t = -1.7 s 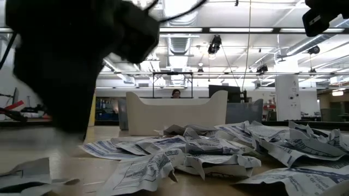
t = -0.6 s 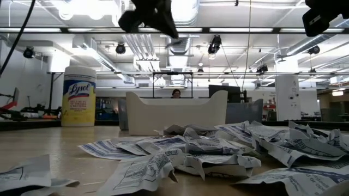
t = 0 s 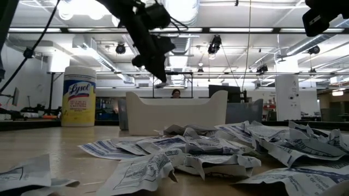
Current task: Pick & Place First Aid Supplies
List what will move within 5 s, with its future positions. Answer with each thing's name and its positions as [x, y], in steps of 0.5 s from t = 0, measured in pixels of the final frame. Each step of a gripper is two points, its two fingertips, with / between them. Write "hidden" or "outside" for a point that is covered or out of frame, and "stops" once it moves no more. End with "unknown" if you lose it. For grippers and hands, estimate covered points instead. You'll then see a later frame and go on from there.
robot's left gripper: [165, 80]/[165, 80] [164, 115]/[164, 115] [164, 117]/[164, 117] [168, 103]/[171, 103] [170, 67]/[175, 63] [154, 31]/[167, 20] [137, 6]/outside [87, 90]/[106, 78] [50, 130]/[68, 123] [28, 158]/[43, 156] [22, 180]/[30, 181]

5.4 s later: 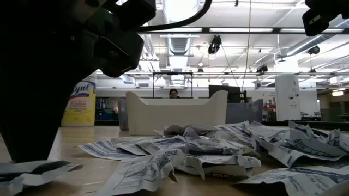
white and blue first aid packet: [27, 168] [40, 143] [156, 56] [179, 48] [169, 73] [163, 88] hidden hidden hidden hidden hidden
robot's left gripper: [33, 185]/[34, 185] [70, 139]/[70, 139] [176, 52]/[176, 52] [179, 44]/[179, 44] [171, 71]/[171, 71] [159, 95]/[159, 95] [154, 116]/[154, 116] [155, 118]/[155, 118] [161, 112]/[161, 113] [153, 89]/[155, 88] [147, 70]/[153, 65]

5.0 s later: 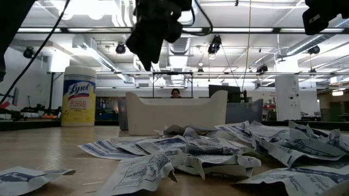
white and blue first aid packet: [28, 180] [28, 180] [28, 180] [28, 180] [29, 178] [32, 172] [35, 166] [73, 103] [134, 2] hidden [181, 42]
robot's left gripper: [147, 70]/[153, 65] [152, 34]/[169, 18] [144, 16]/outside [125, 99]/[116, 93] [82, 148]/[51, 157] [67, 167]/[27, 185] [50, 195]/outside [18, 172]/[18, 172] [150, 11]/[150, 11] [188, 5]/[188, 5] [177, 58]/[177, 58]

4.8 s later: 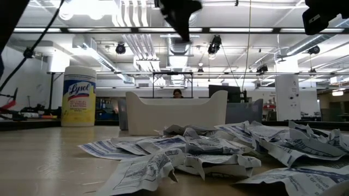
robot's left gripper: [185, 42]/[185, 42] [164, 85]/[164, 85] [150, 114]/[150, 114] [149, 118]/[149, 118] [153, 114]/[152, 114] [139, 94]/[139, 93] [146, 64]/[147, 62] [146, 38]/[151, 32] outside outside [189, 52]/[221, 26]

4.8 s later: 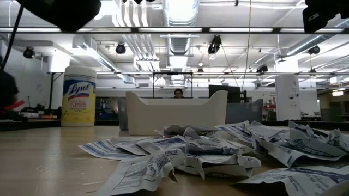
white packet with barcode: [140, 174] [140, 174] [140, 174] [140, 173] [139, 171] [120, 169] [88, 167] [56, 165] [41, 165] [29, 163] [21, 155]
white and blue first aid packet: [221, 164] [221, 164] [221, 164] [221, 164] [223, 164] [203, 165] [168, 167] [133, 169] [118, 168] [98, 164] [66, 164]
white and blue first aid packet: [212, 146] [212, 146] [212, 146] [212, 146] [212, 145] [201, 148] [181, 151] [162, 155] [153, 157] [142, 158] [123, 157]
white and blue first aid packet: [210, 170] [210, 170] [210, 170] [210, 170] [211, 170] [191, 172] [157, 175] [123, 179] [107, 180] [79, 178] [34, 176]
white and blue first aid packet: [165, 145] [165, 145] [165, 145] [165, 145] [165, 145] [167, 145] [170, 145] [174, 146] stops
robot's left gripper: outside [182, 91]/[218, 64] [138, 131]/[175, 110] [118, 152]/[151, 136] [117, 168]/[148, 153] [72, 184]/[105, 172] [8, 149]/[31, 145] [68, 95]/[93, 83] [69, 120]/[96, 108] [58, 151]/[87, 140] [23, 149]/[49, 143]

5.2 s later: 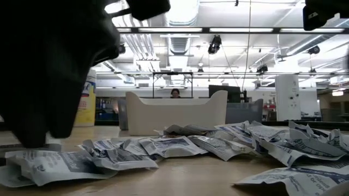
white packet with barcode: [26, 152] [26, 152] [26, 152] [26, 152] [23, 155] [22, 152] [76, 82] [166, 30] hidden hidden hidden
robot's left gripper: [34, 144]/[60, 136] [53, 138]/[79, 129] [36, 112]/[57, 106] [22, 137]/[42, 133] [13, 159]/[33, 157] [14, 162]/[15, 162] [58, 91]/[58, 91] [183, 16]/[183, 16] [173, 62]/[173, 62] [160, 88]/[160, 88] [151, 115]/[151, 115]

